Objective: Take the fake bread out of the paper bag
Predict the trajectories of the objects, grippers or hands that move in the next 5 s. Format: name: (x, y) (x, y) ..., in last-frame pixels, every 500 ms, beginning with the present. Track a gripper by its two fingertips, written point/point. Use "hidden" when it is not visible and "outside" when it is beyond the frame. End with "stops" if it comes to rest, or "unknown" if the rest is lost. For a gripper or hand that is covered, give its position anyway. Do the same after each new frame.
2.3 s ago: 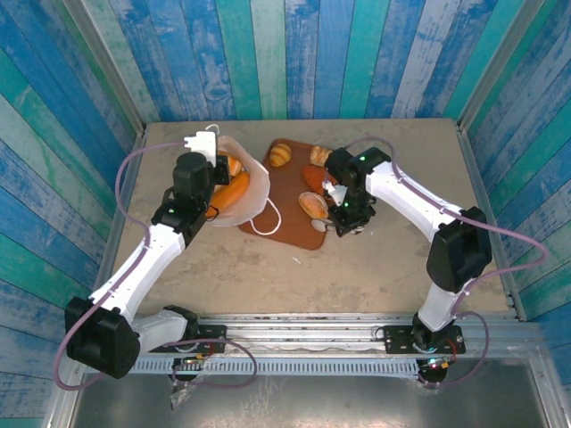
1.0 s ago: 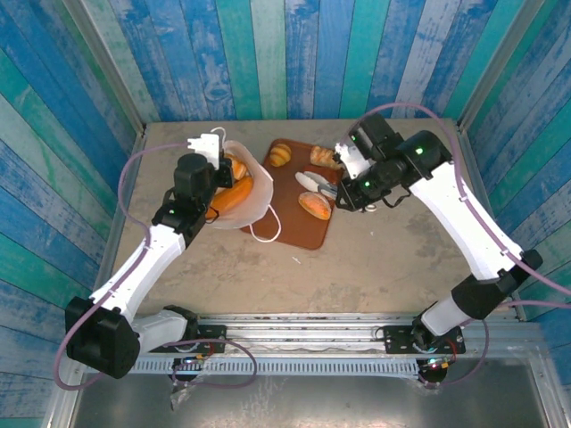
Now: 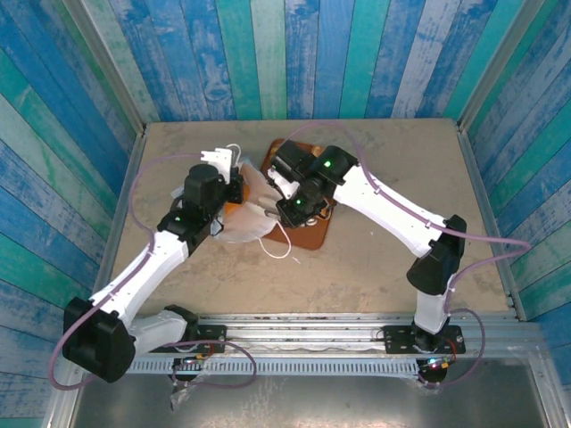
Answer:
pumpkin-shaped bun: hidden hidden hidden hidden hidden hidden hidden hidden hidden (238, 179) (247, 168)
white-tipped tongs: (275, 213) (262, 211) (252, 209) (252, 200) (252, 195) (250, 195) (248, 194) (247, 193) (248, 195) (258, 197) (274, 191)
robot's left gripper: (237, 169)/(237, 169) (235, 174)/(235, 174) (235, 174)/(236, 174) (235, 171)/(235, 171) (234, 170)/(234, 170) (234, 170)/(234, 170) (234, 170)/(234, 170) (232, 171)/(232, 171) (232, 172)/(232, 172) (228, 164)/(228, 164) (224, 162)/(224, 162)
robot's right gripper: (284, 225)/(295, 218) (268, 222)/(281, 216) (259, 217)/(272, 212) (257, 206)/(269, 201) (257, 203)/(269, 194) (255, 205)/(266, 194) (257, 201)/(267, 190) (257, 198)/(265, 188) (258, 199)/(264, 191) (267, 207)/(274, 199) (274, 202)/(281, 195)

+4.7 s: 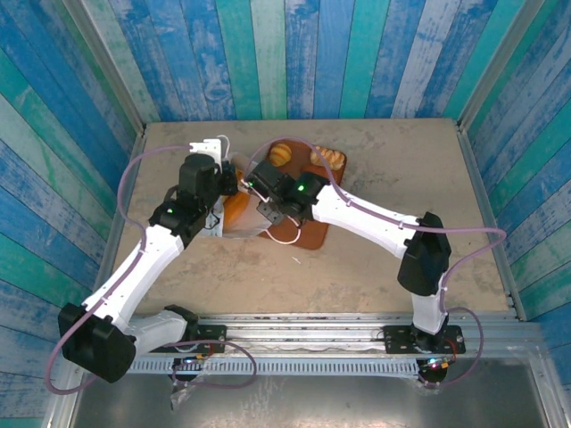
pumpkin-shaped bun: (238, 179) (253, 160) (269, 141) (284, 122) (286, 143) (288, 164) (286, 165) (285, 167) (284, 172) (287, 173) (290, 175)
long orange loaf: (233, 206) (228, 205) (222, 205) (217, 204) (216, 203) (215, 202) (218, 202) (219, 202) stops
white-tipped tongs: (263, 198) (281, 186) (299, 175) (318, 163) (311, 175) (304, 187) (298, 186) (293, 186) (293, 188) (299, 186) (308, 184)
robot's left gripper: (228, 164)/(228, 164) (220, 162)/(220, 162) (216, 161)/(216, 161) (215, 164)/(215, 164) (213, 163)/(213, 163) (209, 162)/(209, 162) (210, 162)/(210, 162) (211, 162)/(211, 162) (211, 162)/(211, 162) (212, 162)/(212, 162) (219, 161)/(219, 161)
robot's right gripper: (269, 205)/(276, 197) (280, 203)/(287, 195) (297, 199)/(306, 191) (330, 185)/(340, 178) (335, 189)/(345, 182) (318, 202)/(326, 194) (315, 199)/(321, 191) (311, 197)/(317, 189) (310, 207)/(317, 196) (310, 205)/(317, 194) (321, 192)/(328, 184)

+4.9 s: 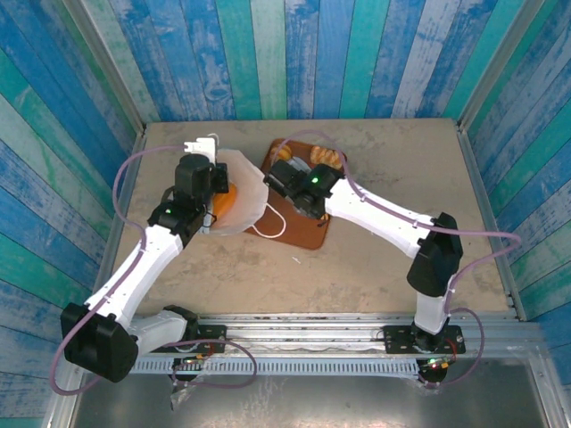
yellow croissant: hidden hidden hidden hidden hidden hidden hidden hidden hidden (238, 183) (252, 173)
white-tipped tongs: (303, 185) (320, 180) (296, 203) (280, 208) (263, 212) (246, 217) (244, 215) (242, 213) (255, 206) (274, 203) (296, 199)
robot's left gripper: (215, 161)/(215, 161) (230, 159)/(230, 159) (232, 156)/(232, 156) (241, 167)/(241, 167) (240, 170)/(240, 170) (240, 169)/(240, 169) (240, 169)/(240, 169) (237, 168)/(237, 168) (229, 164)/(229, 164) (221, 157)/(221, 157) (219, 156)/(219, 156)
robot's right gripper: (317, 194)/(324, 185) (328, 191)/(338, 185) (303, 219)/(312, 214) (276, 232)/(284, 228) (261, 230)/(270, 227) (249, 227)/(259, 225) (241, 223)/(250, 221) (243, 222)/(249, 220) (261, 219)/(267, 217) (282, 218)/(288, 215) (304, 219)/(310, 215)

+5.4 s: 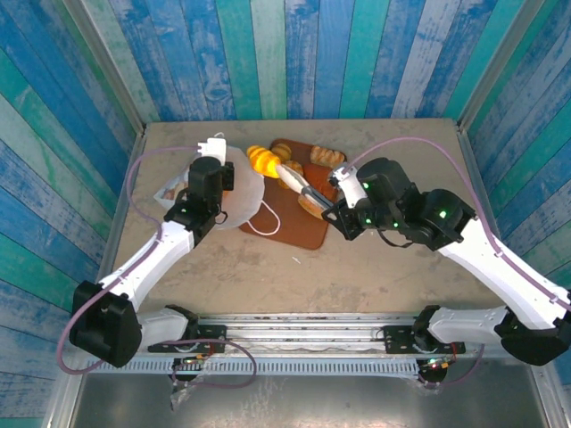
yellow croissant: (265, 162) (285, 174) (275, 187) stops
white-tipped tongs: (314, 194) (321, 200) (307, 206) (302, 202) (302, 201) (303, 201) (306, 201) (306, 196) (305, 191) (295, 195) (272, 211)
robot's right gripper: (324, 215)/(331, 210) (329, 217)/(336, 213) (312, 220)/(318, 216) (308, 215)/(314, 211) (307, 214)/(314, 211) (310, 215)/(318, 211) (313, 216)/(323, 212) (313, 214)/(322, 209) (314, 203)/(324, 199) (305, 208)/(315, 204) (279, 229)/(288, 224)

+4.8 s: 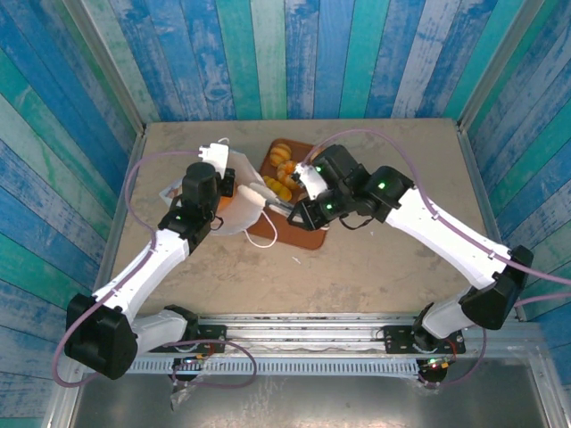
white paper bag: (215, 192) (214, 193) (216, 195) (215, 197) (214, 197) (214, 195) (213, 195) (212, 192) (208, 189) (202, 189) (197, 194)
long orange loaf: (219, 197) hidden (223, 197) (223, 197) (221, 197) (220, 195) (219, 194) (222, 190) (228, 185) (243, 172) (267, 152)
white-tipped tongs: (279, 206) (260, 218) (250, 217) (245, 213) (242, 208) (239, 204) (241, 204) (252, 202) (262, 197) (280, 188) (305, 177)
robot's left gripper: (220, 160)/(220, 160) (226, 168)/(226, 168) (227, 170)/(227, 170) (226, 171)/(227, 171) (228, 174)/(228, 174) (228, 173)/(228, 173) (227, 174)/(227, 174) (217, 167)/(217, 167) (212, 160)/(212, 160) (205, 162)/(205, 162) (201, 166)/(201, 166)
robot's right gripper: (290, 221)/(298, 216) (269, 232)/(278, 227) (254, 227)/(265, 223) (253, 224)/(264, 222) (249, 223)/(260, 223) (241, 216)/(253, 217) (245, 216)/(251, 217) (255, 214)/(261, 213) (268, 214)/(274, 213) (283, 207)/(290, 205) (305, 192)/(313, 189)

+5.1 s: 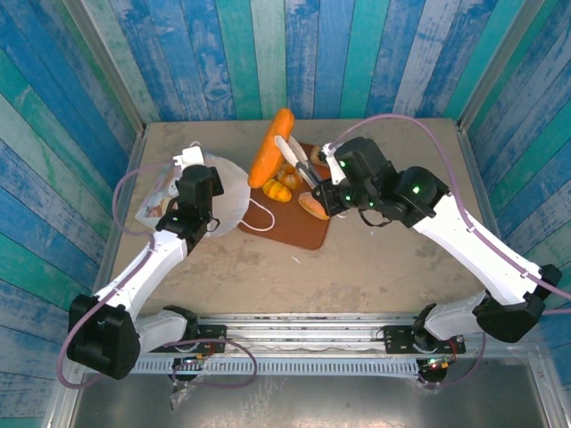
white paper bag: (195, 194) (192, 193) (191, 193) (191, 193) (191, 193) (192, 192) (193, 190) (194, 190) (206, 188) (217, 188) (221, 192)
long orange loaf: (271, 148) (305, 174) (314, 197) (305, 203) (297, 205) hidden hidden (291, 227) stops
white-tipped tongs: (310, 175) (333, 195) (331, 209) (317, 213) (303, 217) (293, 225) (287, 233) (291, 231) (308, 210) (315, 196) (296, 202)
robot's left gripper: (201, 166)/(201, 166) (189, 163)/(189, 163) (189, 163)/(189, 163) (188, 164)/(189, 164) (188, 164)/(188, 164) (188, 163)/(188, 163) (187, 162)/(187, 162) (187, 161)/(187, 161) (193, 157)/(193, 157) (219, 157)/(219, 157) (227, 165)/(227, 165)
robot's right gripper: (313, 193)/(321, 190) (347, 211)/(355, 207) (346, 228)/(353, 222) (335, 224)/(340, 218) (330, 222)/(335, 215) (315, 234)/(320, 222) (303, 243)/(308, 231) (302, 241)/(309, 229) (320, 230)/(329, 220) (329, 209)/(340, 202) (302, 218)/(311, 212)

